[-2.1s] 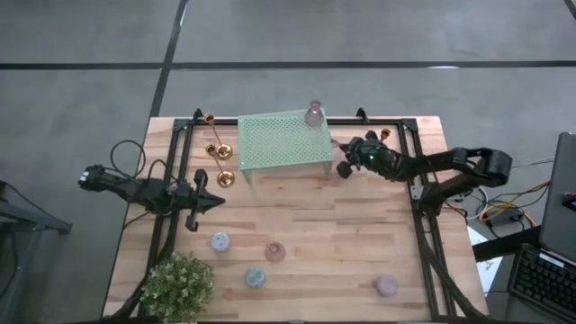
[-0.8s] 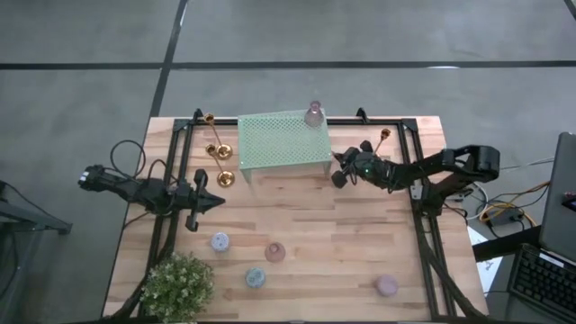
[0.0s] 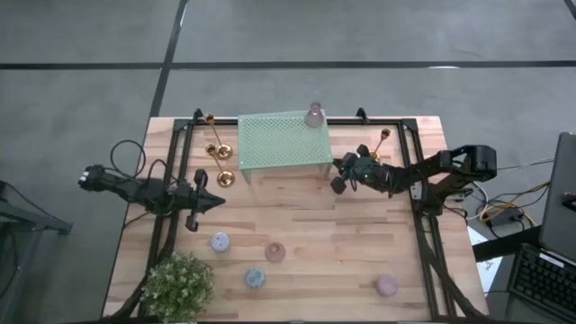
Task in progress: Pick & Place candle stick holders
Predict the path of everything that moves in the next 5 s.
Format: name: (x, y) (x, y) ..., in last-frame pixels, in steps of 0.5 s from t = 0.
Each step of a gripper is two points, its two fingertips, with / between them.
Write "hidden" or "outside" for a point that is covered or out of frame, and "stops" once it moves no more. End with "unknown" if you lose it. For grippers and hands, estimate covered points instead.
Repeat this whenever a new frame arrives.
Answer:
mint green perforated shelf: (284, 142) (284, 145) (288, 147) (290, 150) stops
tall pink glass candle holder: (314, 116) (316, 120) (320, 123) (323, 126) (323, 128) (323, 128) (323, 133) stops
tall pink glass candle holder: (328, 161) (328, 165) (333, 167) (338, 169) (344, 168) (348, 179) (345, 197) (340, 211) (338, 213) (336, 207) (335, 202)
robot's right gripper: (332, 161)/(332, 161) (331, 167)/(331, 166) (335, 170)/(335, 170) (340, 171)/(340, 171) (348, 170)/(348, 170) (355, 181)/(355, 181) (352, 201)/(353, 200) (357, 217)/(357, 216) (348, 210)/(348, 210) (344, 204)/(344, 204) (344, 202)/(344, 202)

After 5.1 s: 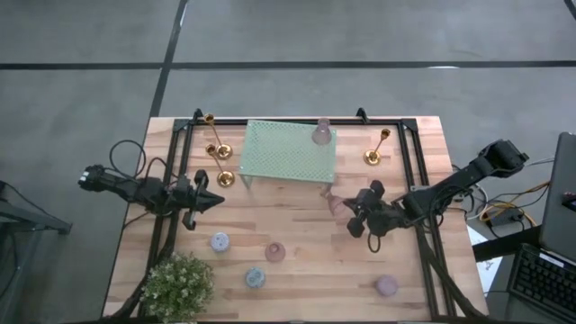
tall pink glass candle holder: (335, 202) (334, 202) (320, 215) (308, 203) (307, 211) (308, 216) (309, 219) (309, 221) (306, 217) stops
robot's left gripper: (225, 201)/(225, 201) (224, 200)/(224, 200) (224, 197)/(223, 198) (247, 191)/(245, 203) (275, 191)/(277, 206) (296, 197)/(297, 213) (299, 201)/(300, 218) (299, 205)/(298, 224) (300, 198)/(299, 217) (301, 203)/(301, 214) (301, 203)/(301, 213)
robot's right gripper: (344, 201)/(344, 201) (343, 202)/(344, 201) (331, 213)/(331, 213) (319, 201)/(319, 200) (317, 206)/(317, 205) (317, 209)/(317, 208) (318, 210)/(318, 210) (317, 213)/(317, 212) (315, 209)/(315, 209) stops

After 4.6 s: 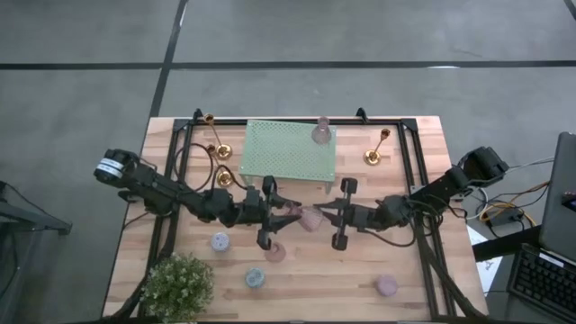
tall pink glass candle holder: (306, 217) (304, 214) (298, 200) (292, 180) (293, 160) (301, 149) (311, 145) (317, 147) (318, 152) stops
robot's left gripper: (301, 204)/(301, 214) (300, 201)/(300, 212) (296, 191)/(298, 201) (291, 170)/(294, 178) (288, 148)/(293, 156) (302, 139)/(306, 147) (311, 133)/(315, 140) (319, 139)/(323, 146) stops
robot's right gripper: (314, 208)/(314, 208) (313, 207)/(314, 202) (313, 203)/(316, 194) (318, 199)/(321, 190) (318, 199)/(321, 190) (318, 199)/(321, 191) (330, 194)/(333, 187) stops

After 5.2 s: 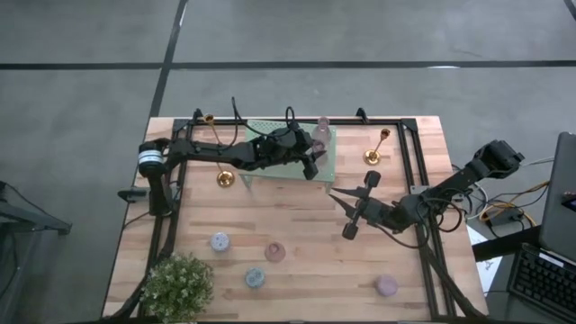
robot's left gripper: (321, 142)/(324, 150) (321, 142)/(325, 152) (316, 138)/(323, 153) (305, 166)/(308, 183) (272, 185)/(269, 204) (253, 181)/(250, 199) (253, 185)/(248, 202) (248, 179)/(245, 197) (244, 165)/(248, 180) (236, 155)/(243, 169) (235, 164)/(236, 180)

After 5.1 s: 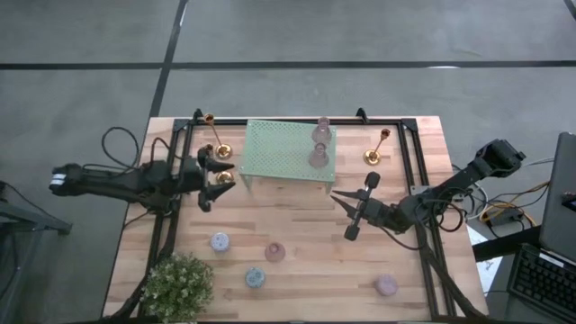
robot's left gripper: (233, 165)/(234, 181) (234, 183)/(233, 198) (254, 213)/(251, 231) (266, 222)/(265, 240) (268, 222)/(266, 241) (268, 222)/(266, 241) (268, 222)/(266, 241) (268, 222)/(266, 241) (268, 222)/(266, 241) (267, 227)/(264, 245) (274, 238)/(271, 256)
robot's right gripper: (331, 195)/(332, 192) (331, 195)/(332, 192) (331, 195)/(332, 192) (326, 182)/(327, 179) (318, 174)/(319, 172) (313, 169)/(313, 169) (311, 163)/(311, 163) (315, 158)/(315, 158) (316, 155)/(316, 155) (308, 171)/(308, 171) (319, 184)/(319, 184)

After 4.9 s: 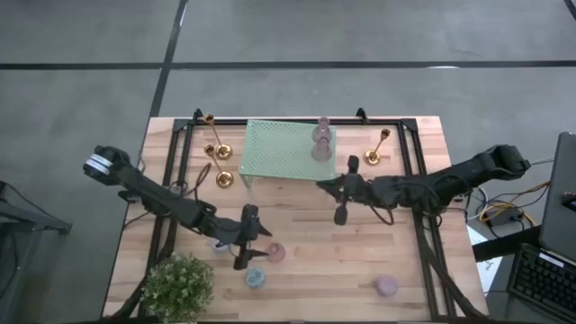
short pink glass candle holder: (275, 252) (275, 252) (275, 252) (280, 240) (296, 204) (310, 175) (316, 166) (321, 166) stops
robot's left gripper: (271, 237)/(269, 255) (277, 242)/(275, 259) (278, 243)/(277, 258) (282, 237)/(282, 247) (303, 203)/(305, 214) (309, 158)/(313, 167) (318, 156)/(322, 165) (323, 157)/(327, 166) (322, 153)/(327, 162) stops
robot's right gripper: (317, 183)/(317, 183) (320, 187)/(320, 187) (320, 187)/(320, 187) (320, 188)/(320, 188) (329, 190)/(329, 190) (339, 193)/(339, 193) stops

